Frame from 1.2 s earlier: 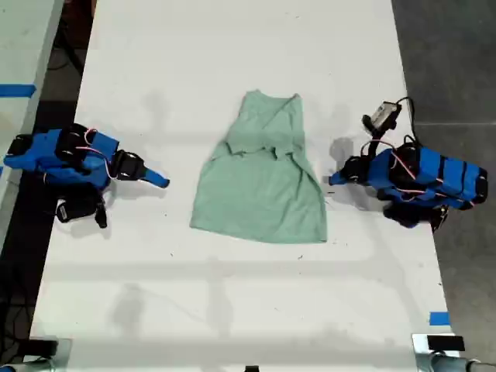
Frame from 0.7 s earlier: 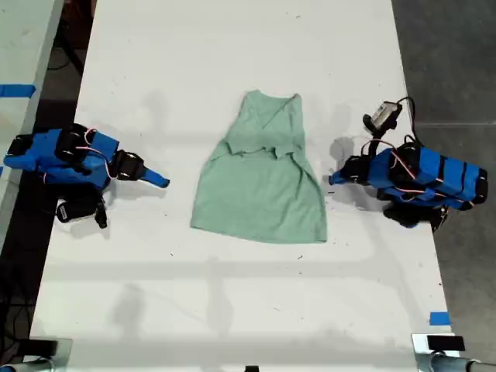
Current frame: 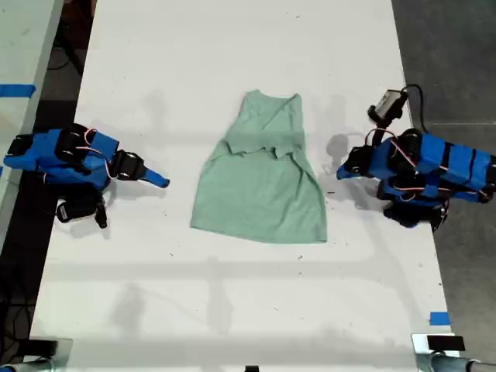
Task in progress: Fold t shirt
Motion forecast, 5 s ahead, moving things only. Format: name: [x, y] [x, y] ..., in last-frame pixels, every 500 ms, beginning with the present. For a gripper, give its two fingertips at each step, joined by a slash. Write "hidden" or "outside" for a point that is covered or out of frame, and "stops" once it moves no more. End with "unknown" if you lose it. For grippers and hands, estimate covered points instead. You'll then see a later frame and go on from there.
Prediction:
green sleeveless shirt: [263, 177] [263, 177] [263, 177] [262, 176] [258, 174] [255, 174] stops
robot's right gripper: [339, 174]/[339, 174] [323, 197]/[334, 198] [328, 202]/[349, 205] [327, 198]/[330, 198] [294, 188]/[296, 188] [266, 195]/[268, 195] [269, 192]/[284, 191] [323, 182]/[324, 182] stops

